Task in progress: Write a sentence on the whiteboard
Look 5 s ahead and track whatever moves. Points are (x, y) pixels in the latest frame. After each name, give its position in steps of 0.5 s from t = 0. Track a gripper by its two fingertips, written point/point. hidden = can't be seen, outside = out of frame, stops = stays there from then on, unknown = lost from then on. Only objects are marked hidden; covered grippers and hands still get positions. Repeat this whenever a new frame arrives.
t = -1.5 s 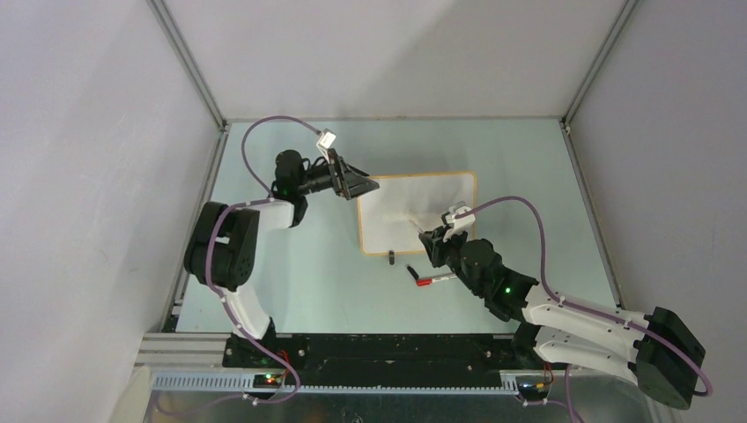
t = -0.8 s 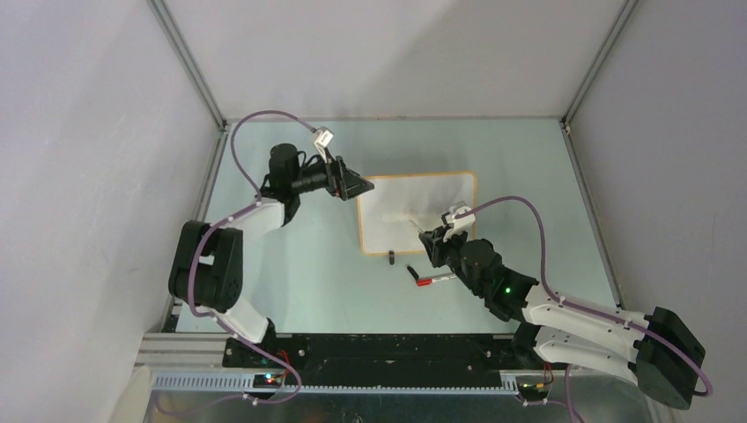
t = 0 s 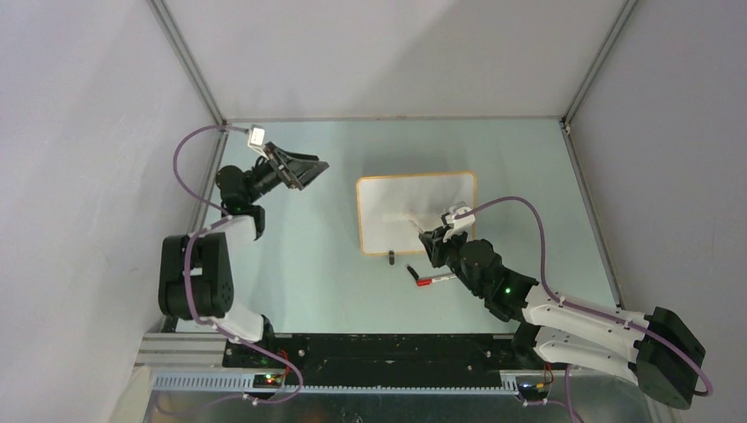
robot's left gripper: (318, 157)/(327, 162) (326, 155)/(328, 162) (327, 156)/(328, 167) (330, 162)/(329, 170) (333, 165)/(332, 171) (347, 166)/(344, 171) (351, 169)/(349, 171) (358, 171)/(356, 172) (363, 178)/(362, 179) (366, 181)/(366, 182) (367, 185)/(367, 185)

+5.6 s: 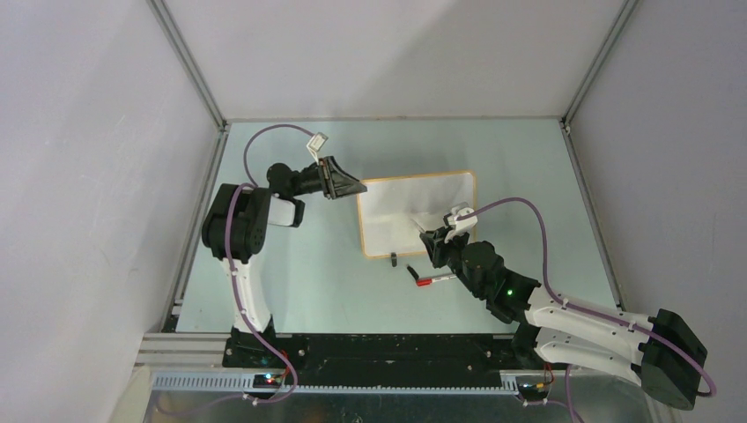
robot's left gripper: (367, 185)/(366, 187) (342, 177)/(342, 183) (327, 172)/(331, 188) (313, 161)/(332, 178) (259, 195)/(286, 183) (272, 195)/(298, 179) (299, 193)/(319, 185) (318, 192)/(339, 187) (327, 192)/(349, 188) (331, 190)/(352, 187) (331, 183)/(350, 181)

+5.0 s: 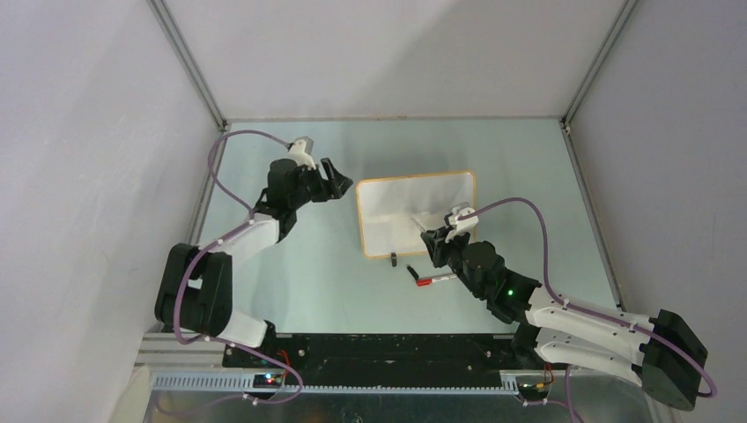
white marker: (424, 233) (424, 233) (420, 235) (402, 225) stops
robot's left gripper: (332, 183)/(351, 181) (342, 180)/(360, 180) (356, 186)/(368, 187) (360, 182)/(369, 183) (362, 186)/(369, 188) (364, 184)/(369, 186) (366, 181)/(369, 183) (367, 179)/(371, 180) (366, 176)/(368, 178) (365, 176)/(367, 178) (368, 182)/(369, 182)
robot's right gripper: (423, 233)/(426, 232) (423, 233)/(426, 232) (420, 235)/(422, 234) (397, 222)/(400, 221) stops

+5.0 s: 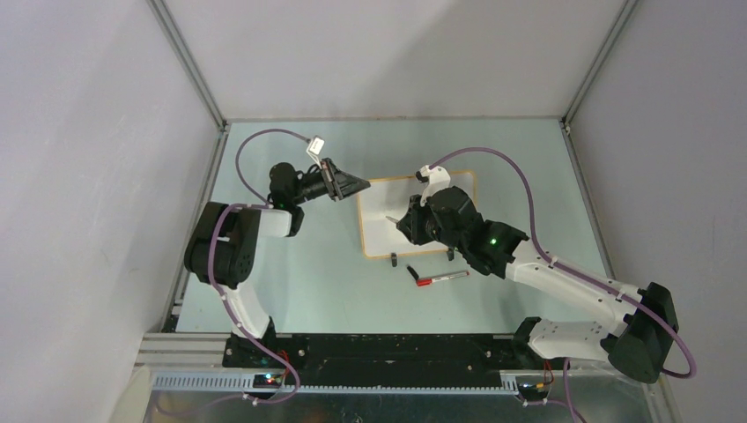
white marker: (403, 223) (403, 222) (401, 218) (402, 215) (402, 215) (403, 215) (397, 213) (396, 208) (395, 205) (391, 201) (391, 199)
robot's right gripper: (399, 224)/(402, 223) (399, 222)/(401, 221) (397, 217)/(399, 217) (400, 213)/(402, 213) (405, 212)/(408, 211) (402, 214)/(405, 213) (396, 214)/(398, 214) (393, 206)/(396, 205) (394, 204)/(396, 204) (389, 201)/(392, 200) (389, 197)/(392, 196)

